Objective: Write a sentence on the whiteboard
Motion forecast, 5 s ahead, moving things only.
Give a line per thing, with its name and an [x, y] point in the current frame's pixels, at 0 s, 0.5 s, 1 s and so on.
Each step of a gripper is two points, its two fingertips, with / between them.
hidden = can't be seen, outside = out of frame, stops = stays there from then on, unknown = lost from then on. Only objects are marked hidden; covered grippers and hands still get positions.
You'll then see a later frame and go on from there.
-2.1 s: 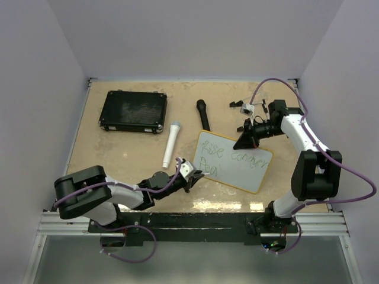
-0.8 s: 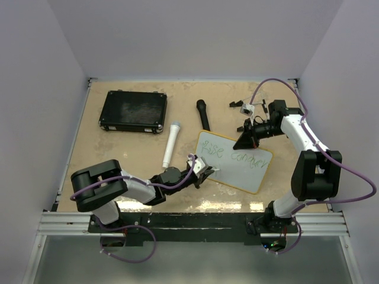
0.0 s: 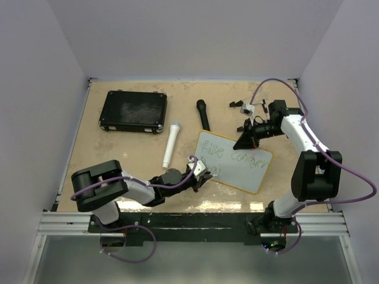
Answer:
robot's left gripper: [211, 173]/[212, 175] [211, 174]/[212, 176] [215, 170]/[216, 171] [219, 169]/[220, 170] [212, 171]/[213, 173] [211, 170]/[212, 172] [211, 172]/[212, 173] stops

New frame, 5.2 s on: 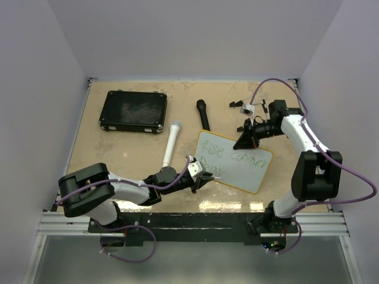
white marker pen: [212, 177] [218, 174] [220, 173] [220, 173] [220, 174] [219, 175] [219, 177] [217, 176] [214, 173] [209, 170] [193, 161]
robot's left gripper: [213, 175]/[214, 177] [218, 172]/[219, 173] [221, 171]/[222, 173] [221, 171]/[221, 172] [219, 170]/[220, 172] [216, 171]/[217, 173] [218, 174]/[219, 175] [219, 175]/[219, 177] [213, 175]/[214, 177] [211, 167]/[212, 169] [192, 157]/[193, 158]

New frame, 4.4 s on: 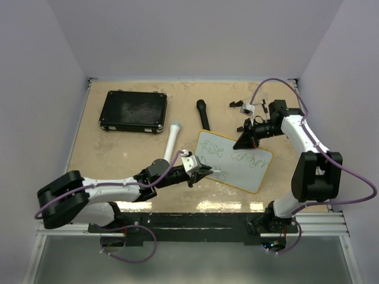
yellow-framed whiteboard: [232, 162] [232, 162] [232, 163] [232, 163] [232, 163] [232, 162] [233, 159] [234, 155] [235, 153] [237, 151] [236, 150]
white marker pen: [211, 171] [195, 162] [186, 163] [186, 165] [189, 166] [191, 167] [189, 163] [187, 158] [191, 159] [197, 162] [198, 163]
robot's left gripper: [211, 168]/[212, 170] [193, 157]/[194, 158] [184, 160]/[185, 162] [186, 163]/[187, 164] [188, 164]/[189, 166] [190, 164]/[191, 166] [187, 163]/[188, 165] [186, 156]/[187, 158] [188, 156]/[189, 157] [195, 160]/[196, 162] [199, 163]/[200, 165]
robot's right gripper: [234, 147]/[234, 147] [234, 148]/[234, 147] [235, 149]/[235, 148] [235, 149]/[235, 148] [235, 149]/[235, 148] [234, 149]/[235, 148] [234, 149]/[235, 148] [235, 147]/[235, 146] [238, 141]/[238, 140] stops

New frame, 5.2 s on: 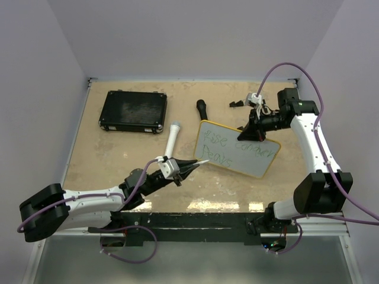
yellow-framed whiteboard: [236, 149] [237, 145] [239, 136] [245, 100] [252, 97] [257, 98] [257, 101] [257, 105] [259, 106] stops
white marker pen: [198, 163] [199, 162] [196, 159] [187, 153] [185, 154] stops
robot's left gripper: [198, 161]/[199, 163] [198, 160]/[199, 162] [196, 158]/[197, 160] [185, 151]/[186, 152] [182, 153]/[184, 155] stops
robot's right gripper: [238, 137]/[238, 137] [239, 136]/[239, 135] [242, 124]/[242, 124] [250, 87]/[250, 87] [263, 77]/[264, 77] [265, 88]/[265, 88] [266, 90]/[266, 90] [266, 94]/[269, 94] [266, 95]/[273, 97] [267, 97]/[278, 99] [269, 98]/[283, 101]

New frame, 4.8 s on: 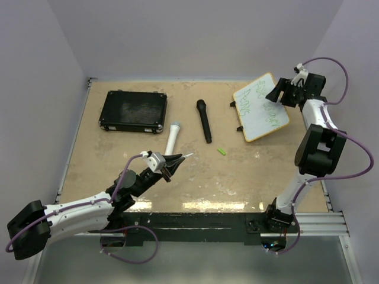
white marker pen: [184, 157] [184, 157] [185, 157] [185, 158] [185, 158] [183, 160] [182, 160] [181, 161] [181, 161] [185, 165] [188, 167]
green marker cap: [221, 151] [221, 151] [221, 151] [221, 151] [221, 151] [221, 151] hidden hidden hidden [216, 159] hidden
robot's left gripper: [182, 155]/[184, 157] [182, 155]/[183, 157] [182, 156]/[184, 157] [183, 157]/[184, 158] [182, 156]/[184, 157] [179, 159]/[180, 160] [178, 159]/[179, 160] [177, 160]/[178, 160] [177, 159]/[179, 160] [181, 159]/[181, 160] [187, 168]/[188, 169]
robot's right gripper: [267, 97]/[280, 100] [276, 99]/[291, 102] [286, 104]/[303, 104] [284, 115]/[303, 108] [245, 144]/[251, 125] [221, 153]/[227, 135] [217, 152]/[222, 144] [220, 153]/[224, 148] [222, 150]/[222, 149] [217, 151]/[217, 150] [214, 163]/[214, 162]

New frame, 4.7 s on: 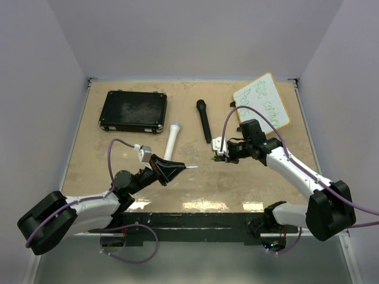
green marker cap: [216, 159] hidden hidden hidden [226, 160] [224, 162] [222, 164] hidden hidden hidden hidden
robot's right gripper: [215, 158]/[215, 158] [214, 165]/[213, 164] [221, 156]/[221, 155] [227, 164]/[230, 157] [231, 164]/[234, 157] [223, 171]/[225, 165] [220, 167]/[220, 158] [229, 164]/[218, 152] [224, 167]/[214, 160] [224, 166]/[220, 163] [225, 166]/[222, 163]

